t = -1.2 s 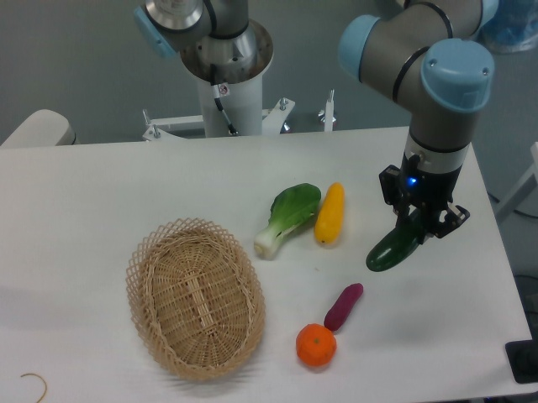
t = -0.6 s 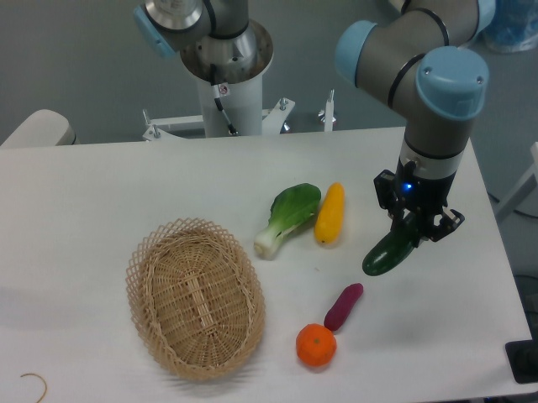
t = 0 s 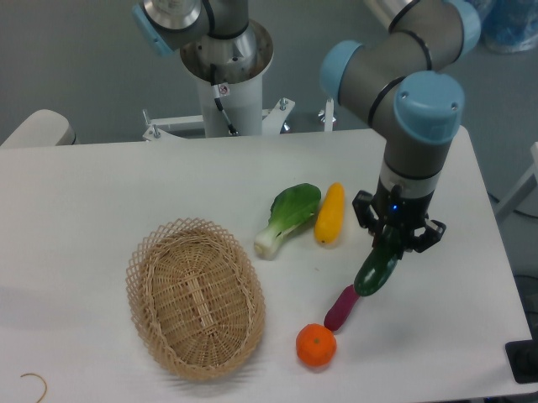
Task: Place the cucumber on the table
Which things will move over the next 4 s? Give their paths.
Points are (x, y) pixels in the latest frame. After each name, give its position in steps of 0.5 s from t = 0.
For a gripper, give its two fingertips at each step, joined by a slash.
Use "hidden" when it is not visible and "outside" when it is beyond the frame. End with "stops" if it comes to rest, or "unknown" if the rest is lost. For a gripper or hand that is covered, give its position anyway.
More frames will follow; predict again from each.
green cucumber: (384, 255) (381, 284) (405, 308) (421, 314) (418, 307) (410, 303) stops
gripper: (395, 253)/(378, 245) (389, 280)/(371, 275) (415, 311)/(397, 306) (435, 310)/(417, 309) (431, 299)/(414, 298) (419, 293)/(401, 291) (424, 294)/(398, 291) (440, 296)/(397, 291) (481, 291)/(425, 286)

